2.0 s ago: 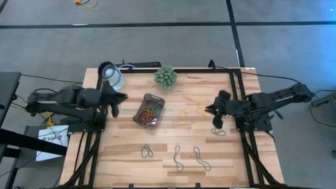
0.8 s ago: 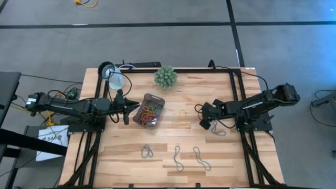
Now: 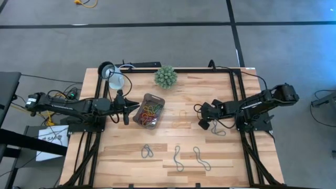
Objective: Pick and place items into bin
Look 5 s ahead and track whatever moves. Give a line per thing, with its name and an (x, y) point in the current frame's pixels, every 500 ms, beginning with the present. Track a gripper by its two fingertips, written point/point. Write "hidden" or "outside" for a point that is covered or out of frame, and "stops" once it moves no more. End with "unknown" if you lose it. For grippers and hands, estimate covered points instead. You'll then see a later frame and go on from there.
thin yellow rubber band: (201, 110) (185, 112) (163, 103) (156, 106) (150, 109) stops
robot's left gripper: (139, 103)/(140, 105) (139, 103)/(140, 105) (139, 102)/(140, 104) (138, 100)/(139, 102) (137, 99)/(138, 101) (137, 99)/(138, 101) (137, 100)/(138, 101) (137, 100)/(138, 102) (139, 99)/(140, 100) (124, 83)/(125, 85) (115, 80)/(117, 82)
robot's right gripper: (203, 115)/(203, 115) (186, 112)/(186, 112) (166, 101)/(166, 101) (148, 102)/(148, 102) (152, 107)/(152, 107) (153, 110)/(153, 108) (150, 112)/(151, 108) (158, 113)/(159, 109) (187, 124)/(187, 119) (208, 121)/(209, 116) (209, 130)/(211, 126)

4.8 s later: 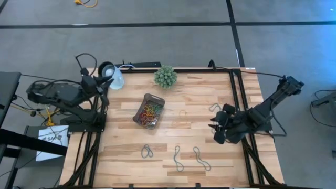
small yellow rubber band: (183, 113) (183, 113) (183, 113) (183, 113) (183, 113) (183, 113) hidden hidden (152, 108) (150, 110) (149, 112)
robot's left gripper: (113, 77)/(114, 79) (120, 83)/(121, 85) (121, 84)/(123, 86) (122, 84)/(123, 86) (122, 85)/(123, 87) (122, 85)/(123, 87) (122, 86)/(123, 88) (122, 86)/(124, 88) (123, 88)/(124, 90) (125, 91)/(126, 93) (126, 92)/(127, 94)
robot's right gripper: (209, 124)/(211, 120) (206, 128)/(209, 124) (212, 126)/(214, 122) (198, 125)/(200, 121) (185, 124)/(186, 120) (182, 125)/(182, 121) (181, 125)/(181, 124) (170, 123)/(170, 123) (153, 106)/(153, 106) (150, 100)/(150, 100) (146, 108)/(146, 108)

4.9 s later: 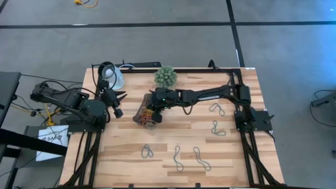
folded green rubber band: (147, 152) (147, 152) (147, 152) (147, 152) (147, 152) (147, 152) (147, 152) (147, 151) (146, 143) (139, 113) (149, 113)
robot's left gripper: (126, 92)/(127, 94) (126, 92)/(127, 94) (132, 103)/(133, 105) (141, 127)/(141, 129) (149, 145)/(148, 147) (148, 147)/(148, 149) (148, 146)/(148, 149) (148, 144)/(148, 149) (150, 142)/(150, 142) (139, 107)/(139, 107) (147, 113)/(147, 113)
robot's right gripper: (147, 108)/(147, 108) (149, 110)/(149, 109) (152, 110)/(152, 107) (170, 104)/(170, 101) (170, 107)/(170, 104) (169, 108)/(169, 105) (169, 108)/(169, 105) (169, 108)/(170, 105) (170, 109)/(171, 106) (188, 115)/(188, 112) (202, 122)/(203, 118)

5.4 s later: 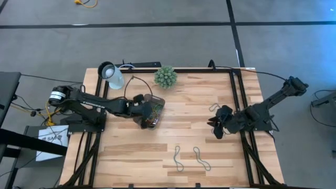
curved green rubber band: (217, 109) (217, 109) (217, 109) (217, 109) (217, 109) (214, 109) (202, 107) (189, 105) (181, 107) (174, 109) (173, 111)
robot's left gripper: (151, 111)/(151, 111) (152, 99)/(152, 99) (151, 100)/(151, 101) (151, 100)/(152, 103) (155, 98)/(156, 101) (157, 97)/(158, 100) (157, 99)/(158, 102) (167, 104)/(167, 107) (177, 109)/(177, 113) (176, 106)/(176, 110) (174, 107)/(174, 110)
robot's right gripper: (207, 122)/(209, 120) (208, 121)/(210, 119) (207, 122)/(208, 120) (205, 121)/(207, 119) (217, 110)/(220, 108) (219, 108)/(222, 106) (218, 107)/(219, 107) (196, 104)/(196, 104) (181, 106)/(181, 106) (174, 109)/(174, 109) (173, 110)/(173, 110)

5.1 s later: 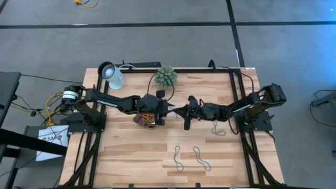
curved green rubber band: (173, 111) (173, 111) (170, 109) (163, 108) (156, 107) stops
robot's left gripper: (174, 106)/(174, 110) (174, 106)/(174, 106) (173, 103)/(173, 103) (155, 93)/(155, 93) (153, 99)/(153, 99) (150, 104)/(150, 105) (151, 97)/(152, 100) (160, 95)/(160, 98) (161, 97)/(161, 101) stops
robot's right gripper: (173, 110)/(173, 110) (173, 111)/(173, 111) (176, 117)/(177, 114) (183, 133)/(184, 131) (187, 139)/(188, 137) (187, 139)/(188, 136) (188, 139)/(189, 136) (192, 134)/(193, 132) (212, 134)/(214, 132) (214, 134)/(216, 132) (207, 131)/(207, 131)

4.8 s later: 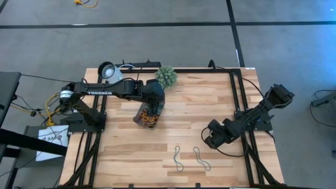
twisted green rubber band: hidden hidden hidden hidden hidden (213, 139) (211, 139) (200, 134) (188, 129) (178, 125) (177, 123)
robot's left gripper: (161, 98)/(161, 102) (163, 106)/(163, 110) (164, 109)/(163, 113) (164, 109)/(163, 113) (163, 109)/(163, 113) (163, 109)/(162, 113) (163, 109)/(162, 113) (163, 109)/(162, 113) (170, 119)/(169, 122) (176, 121)/(175, 125) (177, 119)/(176, 123)
robot's right gripper: (214, 134)/(214, 134) (201, 127)/(201, 127) (214, 136)/(215, 134) (211, 132)/(215, 128) (213, 133)/(215, 131) (213, 136)/(216, 133) (213, 135)/(213, 135) (207, 132)/(207, 132) (190, 123)/(190, 123) (179, 120)/(179, 120) (178, 120)/(178, 120)

